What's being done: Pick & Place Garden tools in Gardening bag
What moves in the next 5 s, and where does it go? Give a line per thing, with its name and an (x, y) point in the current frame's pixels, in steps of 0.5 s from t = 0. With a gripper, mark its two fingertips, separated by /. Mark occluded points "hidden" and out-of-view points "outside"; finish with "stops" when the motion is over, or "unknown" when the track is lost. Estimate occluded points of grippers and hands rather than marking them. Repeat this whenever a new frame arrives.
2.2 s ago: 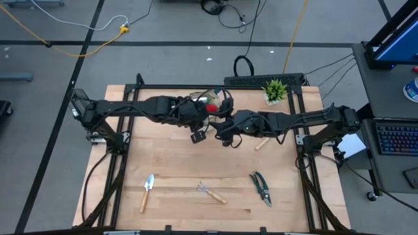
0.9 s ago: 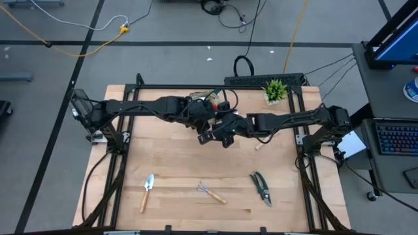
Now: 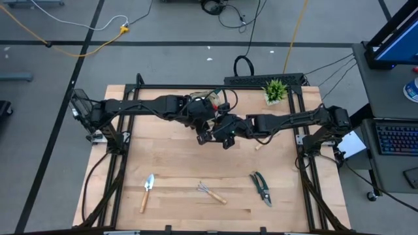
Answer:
wooden-handled hand shovel: (214, 111) (215, 111) (216, 113) (219, 112) (223, 111) (222, 105) (216, 92) (224, 88) (233, 88) (230, 87) (217, 83)
robot's left gripper: (208, 125)/(209, 127) (209, 124)/(210, 127) (201, 118)/(205, 129) (181, 113)/(187, 124) (181, 121)/(187, 131) (180, 121)/(185, 130) stops
robot's right gripper: (213, 123)/(212, 120) (215, 121)/(215, 119) (218, 121)/(218, 119) (220, 117)/(221, 114) (220, 111)/(221, 108) (213, 103)/(215, 100) (207, 89)/(208, 86) (222, 85)/(221, 83) (231, 89)/(230, 86) (224, 83)/(224, 81) (213, 78)/(214, 76)

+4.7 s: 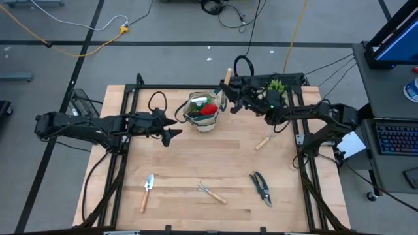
wooden-handled hand shovel: (225, 86) (212, 82) (208, 82) (208, 85) (210, 89) (210, 89) (210, 89) (210, 91) (209, 92) (210, 101) (210, 102)
robot's right gripper: (220, 83)/(221, 81) (207, 78)/(207, 77) (202, 78)/(203, 77) (201, 82)/(202, 80) (203, 86)/(204, 84) (204, 85)/(205, 83) (205, 84)/(206, 82) (205, 86)/(205, 84) (203, 87)/(204, 86) (203, 89)/(204, 87) (206, 82)/(208, 79)

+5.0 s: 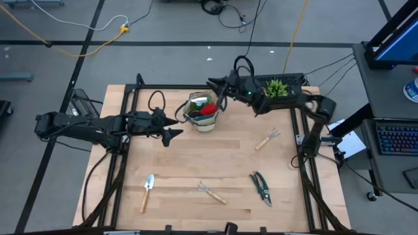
robot's left gripper: (179, 122)/(183, 130) (179, 122)/(183, 130) (180, 124)/(183, 133) (180, 128)/(183, 136) (174, 136)/(178, 144) (149, 168)/(158, 173) (136, 185)/(148, 190) (136, 200)/(148, 203) (133, 204)/(145, 208) (136, 208)/(148, 212) (141, 207)/(148, 209)
robot's right gripper: (206, 82)/(208, 79) (220, 87)/(221, 85) (244, 99)/(244, 98) (253, 110)/(253, 110) (259, 116)/(259, 116) stops

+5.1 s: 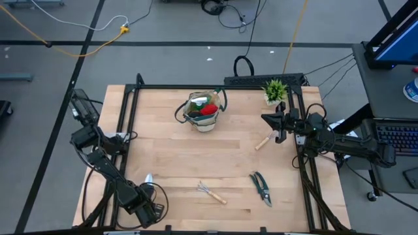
narrow wooden-handled trowel: (146, 192) (153, 192) (157, 191) (175, 166) (200, 138) (206, 114) (205, 97) (204, 94) (205, 94) (207, 100) (208, 103)
robot's left gripper: (143, 206)/(148, 208) (147, 208)/(149, 209) (149, 212)/(151, 213) (175, 189)/(176, 190) (201, 160)/(202, 160) (209, 136)/(209, 136) (207, 120)/(207, 119) (206, 112)/(206, 110) (208, 111)/(207, 109) (210, 115)/(210, 113) (210, 119)/(210, 117)
robot's right gripper: (261, 115)/(261, 115) (261, 115)/(261, 115) (260, 119)/(260, 119) (259, 117)/(259, 117) (253, 110)/(253, 110) (245, 102)/(245, 102) (238, 94)/(238, 92) (229, 99)/(230, 94) (218, 106)/(220, 98) (205, 111)/(206, 105) (202, 114)/(203, 108)

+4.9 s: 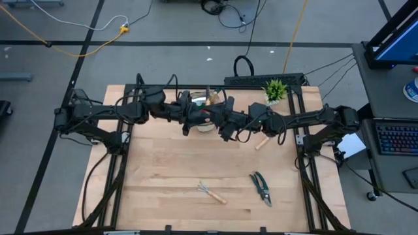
narrow wooden-handled trowel: (208, 102) (208, 103) (208, 103) (210, 103) (210, 104) (214, 100) (220, 98) (219, 87) (211, 78) (208, 82) (208, 84)
robot's left gripper: (210, 119)/(210, 116) (210, 119)/(210, 117) (210, 120)/(210, 118) (209, 120)/(209, 115) (207, 127)/(205, 126) (203, 126)/(201, 130) (179, 109)/(183, 115) (166, 104)/(173, 110) (163, 98)/(171, 105) (162, 97)/(170, 104) (170, 104)/(178, 111)
robot's right gripper: (202, 114)/(203, 108) (202, 113)/(203, 110) (203, 111)/(203, 109) (204, 110)/(204, 107) (204, 111)/(204, 108) (207, 103)/(208, 101) (212, 94)/(214, 91) (214, 78)/(215, 75) (210, 70)/(211, 68) (206, 74)/(207, 73) (205, 76)/(207, 75)

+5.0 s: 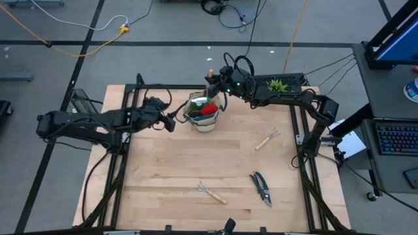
narrow wooden-handled trowel: (208, 84) (207, 88) (205, 93) (204, 96) (203, 99) (202, 101) stops
robot's left gripper: (170, 104)/(178, 111) (171, 106)/(178, 112) (171, 105)/(178, 111) (171, 106)/(179, 112) (172, 107)/(179, 113) (173, 108)/(180, 115) (173, 108)/(180, 115) (173, 109)/(180, 114) (174, 112)/(181, 118) stops
robot's right gripper: (205, 76)/(207, 75) (205, 81)/(207, 79) (202, 85)/(204, 84) (201, 86)/(204, 85) (201, 88)/(203, 86) (198, 86)/(203, 83) (204, 88)/(208, 81) (229, 114)/(229, 105) (250, 129)/(248, 120) (260, 139)/(256, 132) (270, 146)/(266, 140)

